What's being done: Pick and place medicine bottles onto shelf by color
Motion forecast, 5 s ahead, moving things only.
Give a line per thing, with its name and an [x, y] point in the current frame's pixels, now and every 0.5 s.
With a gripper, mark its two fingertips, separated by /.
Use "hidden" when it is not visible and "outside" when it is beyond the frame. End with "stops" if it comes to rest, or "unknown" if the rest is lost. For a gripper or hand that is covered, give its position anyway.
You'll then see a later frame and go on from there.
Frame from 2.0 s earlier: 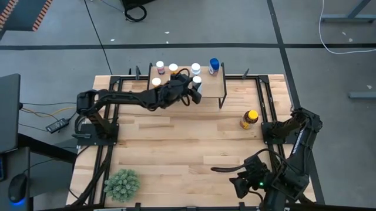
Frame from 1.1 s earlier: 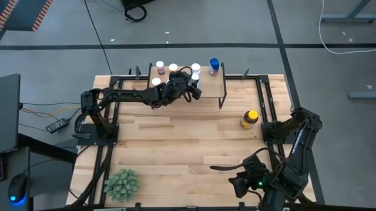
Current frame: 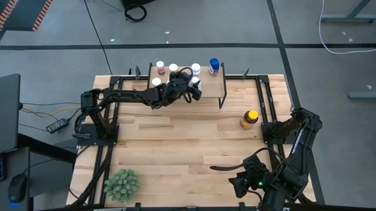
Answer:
robot's left gripper: [192, 78]/[200, 84] [198, 75]/[207, 82] [194, 61]/[203, 70] [179, 68]/[184, 76] [160, 65]/[163, 72] [158, 58]/[161, 65] [158, 58]/[161, 64] [158, 58]/[161, 64] [159, 55]/[163, 62] [160, 55]/[163, 61] [164, 62]/[166, 69]
robot's right gripper: [229, 179]/[237, 174] [229, 180]/[237, 174] [229, 177]/[237, 171] [214, 136]/[224, 131] [209, 89]/[218, 86] [201, 72]/[209, 70] [199, 72]/[206, 70] stops

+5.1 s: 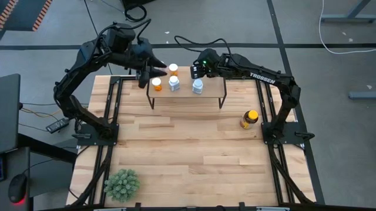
robot's right gripper: [198, 71]/[206, 70] [198, 75]/[205, 75] [197, 72]/[204, 72] [196, 74]/[203, 73] [195, 71]/[203, 70] [194, 71]/[201, 70] [206, 86]/[214, 84] [200, 87]/[208, 86] [206, 97]/[214, 95] [219, 103]/[230, 99] [241, 111]/[253, 109]

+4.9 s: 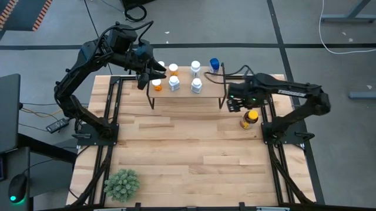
brown bottle with yellow cap: [249, 120] [249, 120] [249, 120] [249, 120] [249, 117] [250, 114] [250, 113] [249, 112] [245, 106] [238, 97] [231, 89]
robot's left gripper: [166, 71]/[166, 77] [166, 70]/[166, 77] [165, 72]/[165, 79] [164, 73]/[165, 80] [163, 75]/[163, 82] [162, 76]/[162, 83] [162, 76]/[162, 83] [162, 77]/[162, 83] [162, 77]/[162, 83] [162, 77]/[162, 82] [164, 73]/[164, 79]
robot's right gripper: [237, 110]/[249, 107] [245, 118]/[258, 117] [246, 117]/[258, 116] [247, 118]/[260, 118] [246, 116]/[256, 117] [247, 114]/[257, 114] [249, 110]/[261, 110] [247, 106]/[258, 107] [247, 108]/[256, 108] [241, 91]/[250, 91] [229, 82]/[238, 79]

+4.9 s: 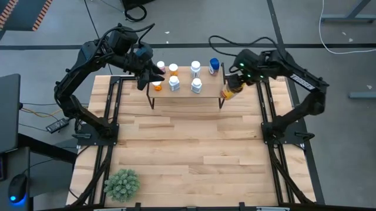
brown bottle with yellow cap: [232, 90] [227, 87] [221, 84] [216, 81] stops
robot's left gripper: [164, 74]/[164, 79] [164, 73]/[164, 79] [164, 73]/[164, 79] [164, 73]/[164, 79] [163, 73]/[164, 79] [163, 73]/[164, 79] [163, 73]/[164, 79] [163, 73]/[164, 79] [159, 76]/[158, 83] [147, 88]/[147, 89] [142, 92]/[142, 92]
robot's right gripper: [234, 84]/[243, 82] [215, 77]/[223, 72] [215, 76]/[223, 71] [216, 76]/[223, 71] [216, 80]/[223, 73] [216, 79]/[223, 73] [215, 79]/[222, 72] [214, 78]/[224, 71] [212, 77]/[222, 69] [216, 93]/[221, 89] [227, 104]/[227, 104]

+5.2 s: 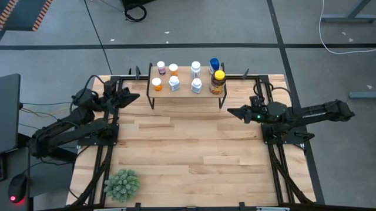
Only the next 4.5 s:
robot's left gripper: [140, 95]/[140, 95] [139, 97]/[139, 97] [145, 107]/[145, 107] [151, 119]/[151, 120] stops
robot's right gripper: [227, 109]/[227, 109] [228, 114]/[228, 114] [227, 115]/[227, 115] [226, 117]/[226, 117] [228, 113]/[228, 113] [245, 102]/[245, 102] [252, 100]/[252, 100] stops

